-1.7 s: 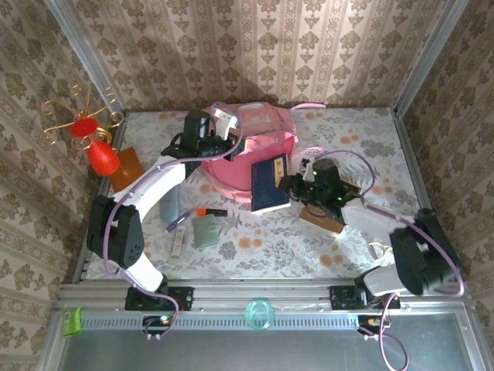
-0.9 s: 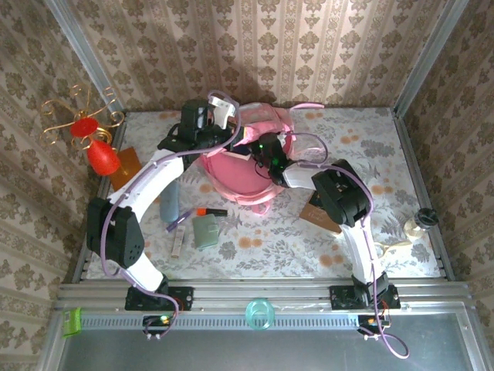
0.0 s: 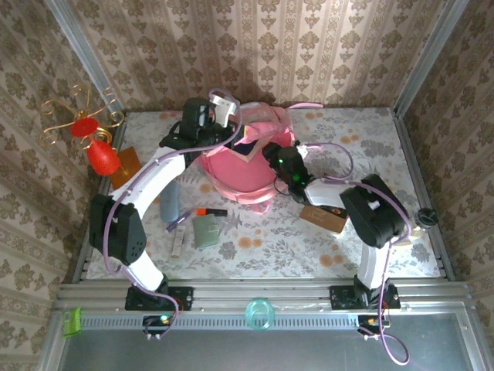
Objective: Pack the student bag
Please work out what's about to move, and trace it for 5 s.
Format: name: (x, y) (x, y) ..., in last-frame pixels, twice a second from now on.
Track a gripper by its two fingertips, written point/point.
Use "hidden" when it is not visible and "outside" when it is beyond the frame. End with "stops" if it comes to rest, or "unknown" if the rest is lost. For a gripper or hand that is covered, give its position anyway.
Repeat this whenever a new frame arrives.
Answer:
brown and black book: (330, 204) (330, 204) (330, 204) (329, 203) (328, 202) (326, 201) (312, 181) (297, 165) (278, 163) (275, 162) (273, 159)
robot's left gripper: (244, 126)/(245, 127) (245, 159)/(252, 162) (302, 179)/(316, 188) (303, 198)/(318, 205) (304, 198)/(318, 204) (305, 199)/(318, 204) (293, 181)/(307, 187) (267, 155)/(280, 160) (274, 152)/(278, 152) (270, 150)/(271, 150) (265, 147)/(266, 147)
robot's right gripper: (269, 147)/(276, 158) (319, 163)/(333, 173) (340, 195)/(359, 208) (337, 201)/(351, 212) (335, 201)/(343, 207) (339, 203)/(341, 204) (340, 188)/(340, 188) (310, 165)/(311, 165) (297, 163)/(298, 163) (288, 167)/(302, 164) (278, 167)/(280, 165)

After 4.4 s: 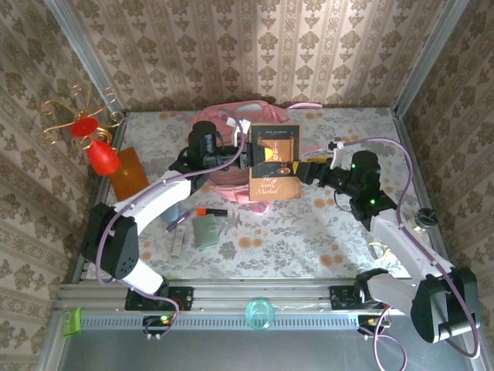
brown and black book: (275, 162) (274, 160) (277, 158) (299, 160) (318, 163) (298, 178) (263, 174) (252, 162) (247, 149) stops
robot's left gripper: (271, 151)/(272, 152) (267, 147)/(269, 148) (248, 147)/(256, 148) (245, 167)/(258, 174) (261, 177)/(263, 178) (252, 140)/(252, 140) (253, 125)/(254, 126) (254, 127)/(254, 128) stops
robot's right gripper: (294, 164)/(307, 161) (277, 169)/(280, 165) (290, 163)/(291, 163) (317, 167)/(319, 169) (321, 168)/(323, 169) (308, 183)/(310, 184) (269, 178)/(270, 180) (259, 161)/(260, 163) (258, 150)/(259, 153) (250, 141)/(254, 148) (268, 149)/(275, 157)

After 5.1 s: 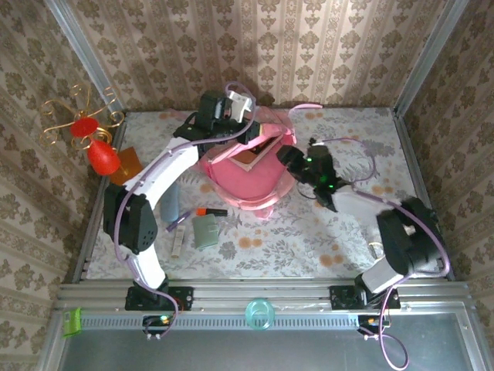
pink backpack: (248, 158) (266, 156) (265, 155) (266, 155) (273, 154) (272, 155) (272, 155) (272, 155) (274, 155) (277, 154) (279, 154)
robot's left gripper: (261, 127)/(262, 127) (307, 144)/(312, 146) (231, 137)/(248, 138) (233, 160)/(246, 159) (242, 170)/(255, 171) (220, 177)/(236, 177) (221, 190)/(236, 187) (226, 189)/(239, 186) (232, 186)/(238, 184) (243, 179)/(243, 179) (244, 179)/(244, 179)
robot's right gripper: (279, 151)/(286, 160) (340, 165)/(352, 174) (288, 177)/(301, 180) (298, 175)/(308, 179) (307, 159)/(318, 163) (274, 190)/(286, 188) (266, 199)/(278, 197) (267, 198)/(279, 196) (265, 204)/(277, 202) (258, 206)/(269, 202) (258, 202)/(268, 198)

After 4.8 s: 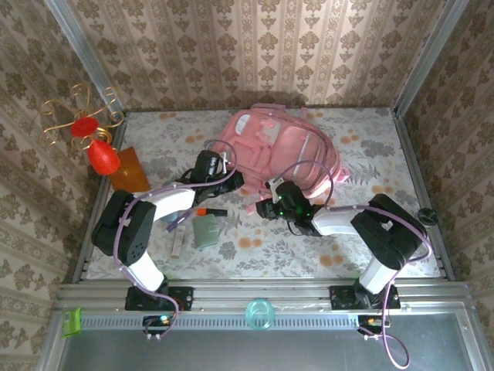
pink backpack: (279, 154) (279, 154) (279, 154) (276, 154) (270, 155) (266, 155) (262, 155) (262, 155) (262, 157) (255, 157) (254, 158)
robot's left gripper: (244, 178)/(244, 178) (243, 179)/(244, 179) (243, 180)/(244, 179) (238, 180)/(238, 180) (224, 173)/(224, 173) (203, 163)/(216, 161) (256, 183)/(262, 198) (270, 187)/(271, 193) (267, 190)/(267, 190) (250, 185)/(251, 187) (256, 179)/(260, 199)
robot's right gripper: (259, 204)/(269, 200) (259, 200)/(267, 197) (262, 198)/(262, 198) (275, 204)/(275, 204) (293, 206)/(293, 206) (281, 205)/(281, 205) (277, 204)/(277, 204) (277, 203)/(277, 203) (291, 202)/(292, 202) (300, 194)/(301, 194) (284, 198)/(284, 198)

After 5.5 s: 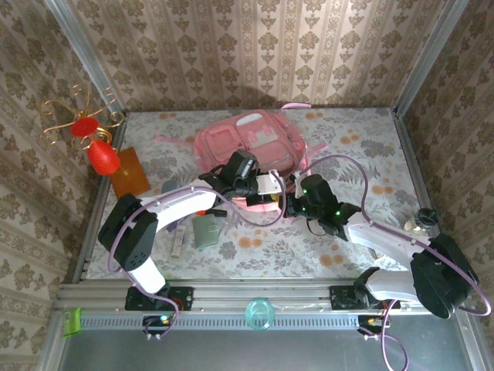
robot's left gripper: (274, 184)/(276, 195) (270, 193)/(271, 193) (259, 192)/(259, 192) (253, 182)/(257, 199) (273, 185)/(275, 194) (271, 191)/(273, 200) (268, 197)/(268, 198) (261, 194)/(261, 195) (260, 197)/(261, 198) (264, 195)/(264, 196) (254, 198)/(254, 199)
robot's right gripper: (279, 200)/(280, 200) (281, 200)/(281, 200) (296, 194)/(296, 194) (286, 195)/(287, 195) (282, 199)/(282, 199) (283, 199)/(283, 199) (288, 196)/(288, 196) (287, 189)/(288, 189) (276, 199)/(276, 199) (287, 195)/(288, 195) (270, 205)/(280, 199)

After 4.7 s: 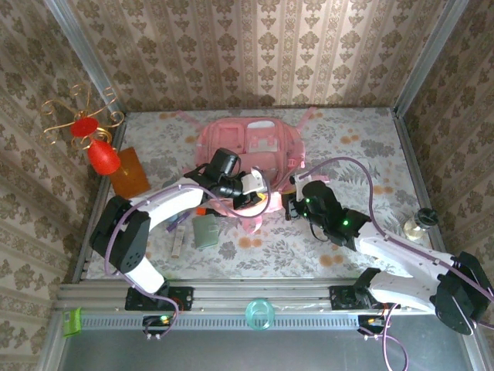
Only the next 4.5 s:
pink backpack: (249, 165) (246, 163) (243, 165) (243, 165) (243, 165) (240, 163) stops
robot's left gripper: (263, 195)/(263, 196) (245, 198)/(245, 199) (241, 201)/(241, 202) (242, 202)/(242, 203) (242, 202)/(242, 203) (240, 198)/(240, 199) (241, 191)/(240, 192) stops
robot's right gripper: (284, 195)/(285, 194) (269, 204)/(282, 192) (264, 193)/(268, 173) (261, 199)/(261, 183) (261, 192)/(261, 192) (255, 180)/(255, 180) (256, 172)/(257, 166) (273, 179)/(282, 165) (261, 204)/(267, 195) (252, 195)/(260, 186)

